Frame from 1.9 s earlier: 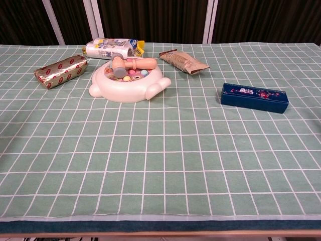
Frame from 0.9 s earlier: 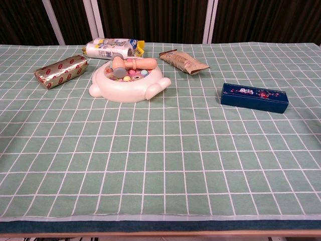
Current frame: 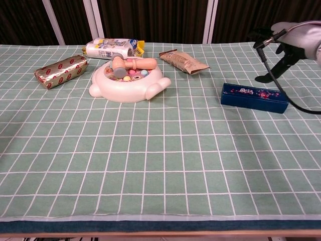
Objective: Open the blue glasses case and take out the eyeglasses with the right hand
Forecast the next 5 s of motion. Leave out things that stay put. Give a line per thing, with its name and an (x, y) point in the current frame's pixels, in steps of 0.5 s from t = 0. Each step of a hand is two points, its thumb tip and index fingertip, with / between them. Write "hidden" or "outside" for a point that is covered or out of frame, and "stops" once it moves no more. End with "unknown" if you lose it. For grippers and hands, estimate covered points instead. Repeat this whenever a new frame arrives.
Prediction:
blue glasses case: (254, 98) (254, 98) (254, 98) (254, 98) (254, 98) (254, 98) (256, 98) (260, 100) (278, 104) (289, 106) (290, 108)
right robot hand: (256, 79)/(248, 35) (233, 90)/(228, 51) (228, 92)/(227, 56) (226, 94)/(229, 63) (226, 96)/(232, 70) (227, 99)/(235, 77) (229, 99)/(238, 81) (235, 100)/(242, 83) (251, 101)/(254, 84) (263, 97)/(256, 85) (266, 86)/(259, 72)

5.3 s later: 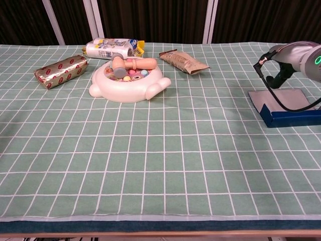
blue glasses case: (290, 108) (290, 108) (290, 108) (289, 109) (286, 112) (286, 122) (295, 128) (298, 129) (298, 129) (298, 129) (294, 128)
wire-framed eyeglasses: hidden hidden hidden hidden hidden (304, 129) (315, 129) (319, 130) (319, 130) (319, 130) (313, 128)
right robot hand: (267, 79)/(261, 63) (287, 84)/(274, 74) (308, 96)/(289, 92) (307, 110)/(288, 106) (304, 122)/(284, 116) (314, 134)/(298, 129) outside outside outside outside outside

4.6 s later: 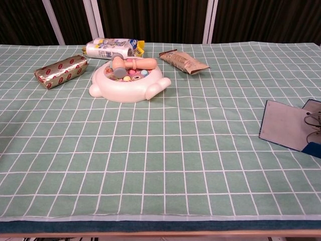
blue glasses case: (298, 129) (292, 128) (281, 135) (272, 151) (271, 165) (272, 174) stops
wire-framed eyeglasses: (319, 130) (311, 128) (296, 129) (277, 137) (267, 146) (263, 154) stops
right robot hand: outside (320, 125)/(318, 109) (305, 122)/(299, 110) (279, 129)/(269, 118) (264, 141)/(249, 131) (256, 149)/(238, 137) (259, 146)/(247, 134) (264, 146)/(256, 136) (263, 147)/(258, 137) (263, 145)/(259, 138) (263, 144)/(260, 137)

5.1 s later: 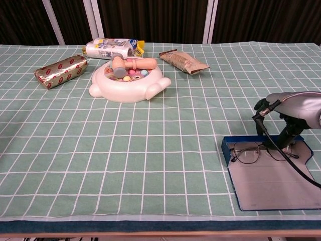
blue glasses case: (273, 173) (264, 150) (253, 133) (244, 121) (244, 121) (244, 124) stops
wire-framed eyeglasses: (264, 152) (258, 132) (249, 118) (243, 109) (247, 132) (252, 144) stops
right robot hand: (263, 144)/(260, 136) (258, 123)/(256, 115) (250, 109)/(249, 101) (243, 97)/(243, 89) (242, 98)/(242, 90) (243, 107)/(241, 79) (252, 121)/(250, 93) (257, 134)/(257, 118) (257, 140)/(257, 129) (256, 142)/(256, 133) (254, 146)/(254, 137)

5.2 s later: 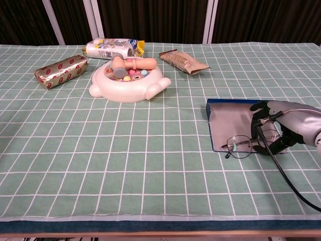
wire-framed eyeglasses: (253, 144) (256, 143) (258, 143) (258, 143) (255, 141) (253, 138) (232, 134) (206, 139) (181, 143) (176, 145) (177, 148)
right robot hand: (254, 147)/(254, 139) (258, 149)/(257, 143) (262, 150)/(259, 146) (262, 150)/(259, 145) (261, 147)/(257, 141) (259, 143)/(254, 138) (239, 140)/(234, 136) (212, 146)/(207, 141) (184, 151)/(180, 147) (181, 151)/(177, 137) (185, 148)/(180, 115)

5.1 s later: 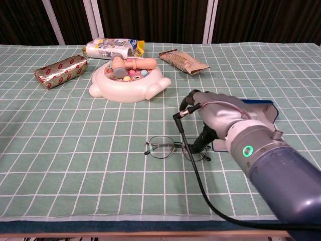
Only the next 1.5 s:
right robot hand: (186, 148)/(181, 111) (254, 121)/(247, 69) (315, 113)/(306, 49) outside

